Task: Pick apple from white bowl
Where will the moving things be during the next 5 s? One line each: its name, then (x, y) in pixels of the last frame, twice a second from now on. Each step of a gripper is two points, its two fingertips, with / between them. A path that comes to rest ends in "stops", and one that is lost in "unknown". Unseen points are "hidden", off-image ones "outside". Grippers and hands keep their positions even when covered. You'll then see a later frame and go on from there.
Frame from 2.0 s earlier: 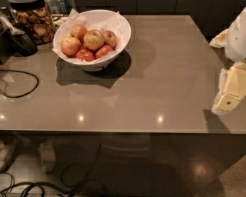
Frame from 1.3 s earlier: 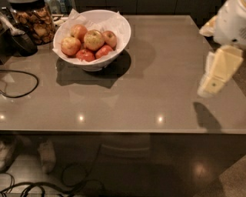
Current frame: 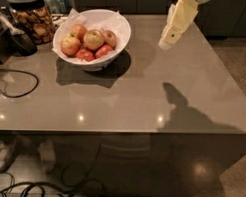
robot gripper: (162, 47)/(158, 0) (146, 42)/(143, 0) (136, 39)/(133, 0) (121, 36)/(119, 0) (110, 36)/(110, 0) (109, 37)/(109, 0) (104, 37)/(106, 0) (103, 38)/(106, 3) (103, 39)/(107, 7) (101, 41)/(106, 11) (99, 43)/(105, 15)

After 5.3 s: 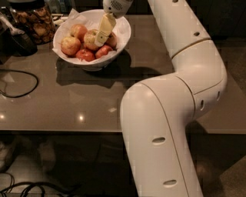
robot gripper: (98, 45)/(104, 18) (97, 45)/(102, 21) (96, 45)/(101, 23) (95, 45)/(100, 24) (95, 46)/(100, 26) (95, 47)/(99, 27) (95, 48)/(99, 28) (94, 49)/(98, 29) (94, 51)/(98, 30) (93, 51)/(97, 31) (93, 50)/(97, 32)

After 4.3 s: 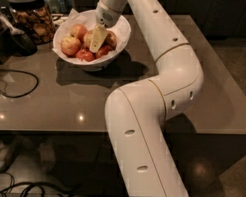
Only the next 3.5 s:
yellow-red apple: (94, 40) (94, 40) (94, 40) (94, 35) (95, 25) (94, 15) (90, 6) (87, 0)
robot gripper: (93, 52)/(97, 31) (93, 50)/(97, 32) (93, 49)/(96, 33) (93, 44)/(96, 28) (94, 35)/(98, 18) (93, 25)/(97, 9) (90, 15)/(94, 4) (88, 8)/(92, 0)

